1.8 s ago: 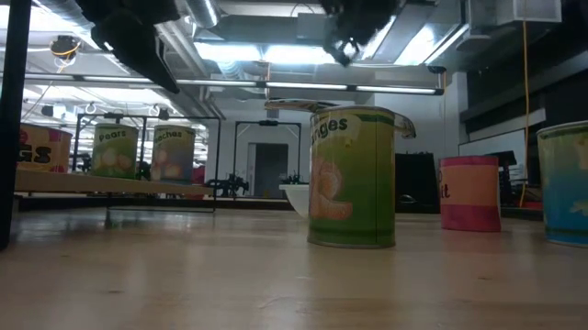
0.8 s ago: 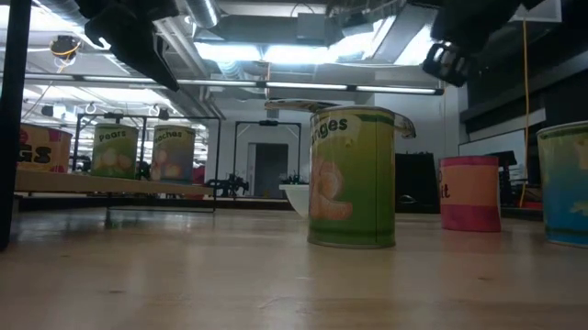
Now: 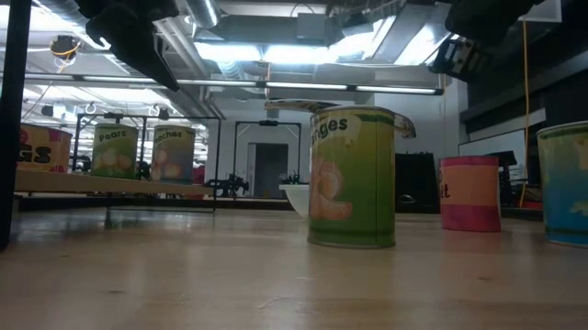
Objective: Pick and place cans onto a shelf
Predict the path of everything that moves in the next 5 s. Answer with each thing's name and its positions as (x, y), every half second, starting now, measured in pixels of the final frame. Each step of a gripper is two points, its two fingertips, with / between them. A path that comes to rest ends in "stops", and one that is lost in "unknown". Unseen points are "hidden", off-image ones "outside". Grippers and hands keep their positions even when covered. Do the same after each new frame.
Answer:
blue tomato can: (571, 183) (571, 183) (571, 183) (571, 183) (570, 183) (569, 183) (460, 114) (323, 28) (261, 117) (255, 140) (249, 162)
robot's right gripper: (460, 22)/(457, 29) (450, 23)/(442, 45) (523, 92)/(510, 112) (568, 122)/(553, 136) (576, 149)/(559, 159) (567, 148)/(565, 149) (517, 36)/(517, 36) (346, 5)/(346, 5) (276, 91)/(277, 91) (259, 135)/(259, 136) (259, 146)/(259, 146)

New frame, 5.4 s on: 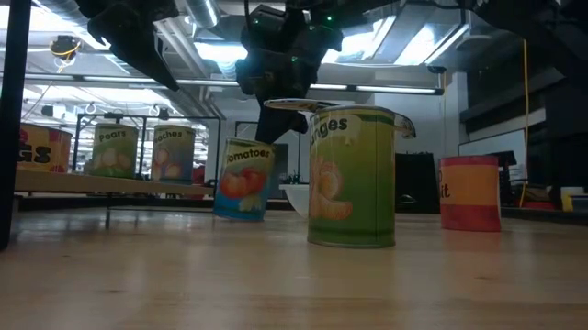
blue tomato can: (244, 180) (248, 182) (247, 182) (247, 182) (247, 182) (249, 182) (249, 178) (220, 156) (191, 134) (158, 119) (105, 130)
robot's left gripper: (177, 89)/(176, 88) (177, 89)/(176, 88) (185, 81)/(183, 79) (223, 68)/(219, 66) (230, 126)/(222, 126) (234, 145)/(227, 147) (234, 159)/(228, 161) (233, 160)/(233, 160) (228, 111)/(228, 111) (147, 82)/(147, 82) (95, 92)/(95, 92)
robot's right gripper: (258, 149)/(259, 150) (257, 148)/(259, 151) (280, 110)/(282, 114) (334, 82)/(333, 85) (356, 124)/(354, 127) (347, 127)/(345, 129) (350, 121)/(349, 124) (372, 78)/(369, 82) (371, 90)/(368, 93) (362, 94)/(360, 97) (358, 90)/(356, 93)

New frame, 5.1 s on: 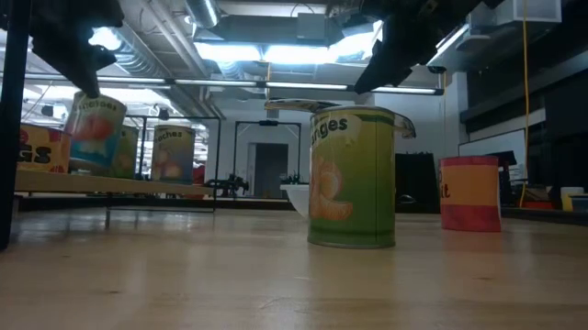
blue tomato can: (95, 132) (93, 134) (92, 137) (93, 140) (94, 142) stops
robot's left gripper: (94, 96)/(94, 96) (93, 103)/(93, 103) (92, 102)/(91, 102) (93, 104)/(90, 102) (93, 105)/(88, 102) (91, 107)/(84, 102) (74, 114)/(67, 110) (78, 115)/(72, 112) (117, 90)/(112, 84) (142, 81)/(137, 76) (142, 82)/(137, 76)
robot's right gripper: (358, 90)/(356, 93) (358, 90)/(356, 93) (358, 90)/(356, 94) (358, 90)/(356, 94) (358, 90)/(356, 94) (358, 90)/(356, 94) (358, 90)/(356, 94) (358, 90)/(356, 94) (350, 81)/(349, 86) (340, 70)/(339, 75) (333, 82)/(334, 87)

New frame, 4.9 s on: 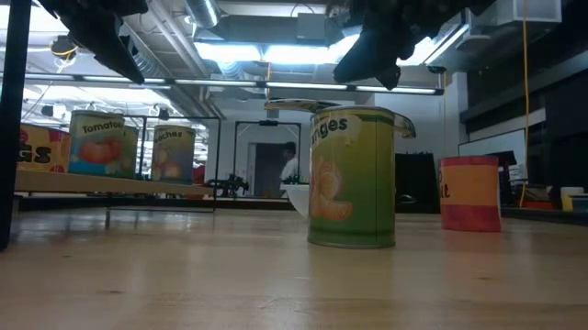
metal can opener: (341, 113) (341, 113) (341, 113) (340, 113) (339, 114) (337, 115) (336, 91) (339, 94) (355, 165) (372, 201) (378, 210)
robot's right gripper: (335, 77)/(336, 83) (328, 66)/(329, 75) (343, 38)/(334, 61) (339, 71)/(328, 93) (337, 105)/(322, 124) (332, 120)/(322, 132) (323, 99)/(320, 104) (310, 87)/(309, 89) (333, 167)/(333, 168) (358, 203)/(358, 204) (361, 206)/(361, 207)

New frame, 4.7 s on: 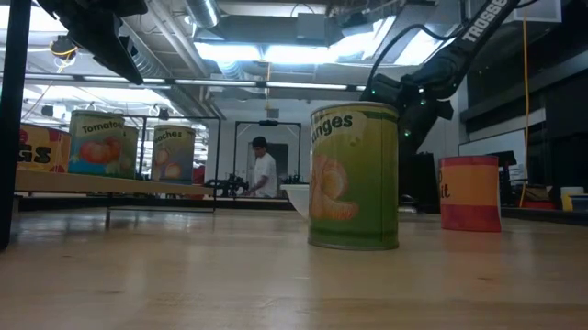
green oranges can: (354, 177) (354, 177) (354, 177) (354, 177) (354, 177) (353, 177) (353, 176) (353, 176) (345, 177) (340, 177) (326, 174)
robot's right gripper: (361, 206)/(361, 207) (357, 202)/(358, 203) (309, 120)/(309, 130) (298, 17)/(294, 47) (312, 19)/(313, 46) (312, 64)/(317, 89) (312, 107)/(319, 126) (320, 117)/(326, 134) (327, 127)/(330, 135) (329, 130)/(329, 131) (322, 115)/(322, 115)

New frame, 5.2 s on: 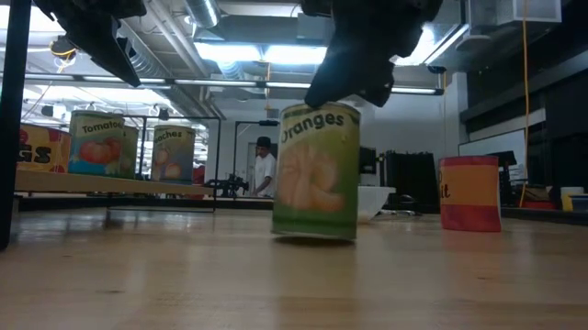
green oranges can: (317, 171) (239, 99) (203, 72) (171, 103) (166, 132) (165, 136) (165, 138) (165, 140) stops
robot's left gripper: (138, 84)/(133, 79) (138, 84)/(133, 79) (138, 84)/(133, 79) (138, 84)/(133, 79) (138, 84)/(133, 79) (138, 84)/(133, 79) (138, 84)/(133, 79) (138, 84)/(133, 79) (138, 84)/(133, 79) (133, 80)/(126, 73) (130, 90)/(121, 80)
robot's right gripper: (310, 109)/(310, 109) (249, 50)/(249, 50) (216, 33)/(216, 33) (178, 71)/(178, 71) (174, 99)/(174, 99) (174, 100)/(174, 100) (174, 100)/(174, 100) (174, 100)/(174, 100) (173, 99)/(174, 101) (187, 74)/(188, 75) (203, 104)/(205, 104)

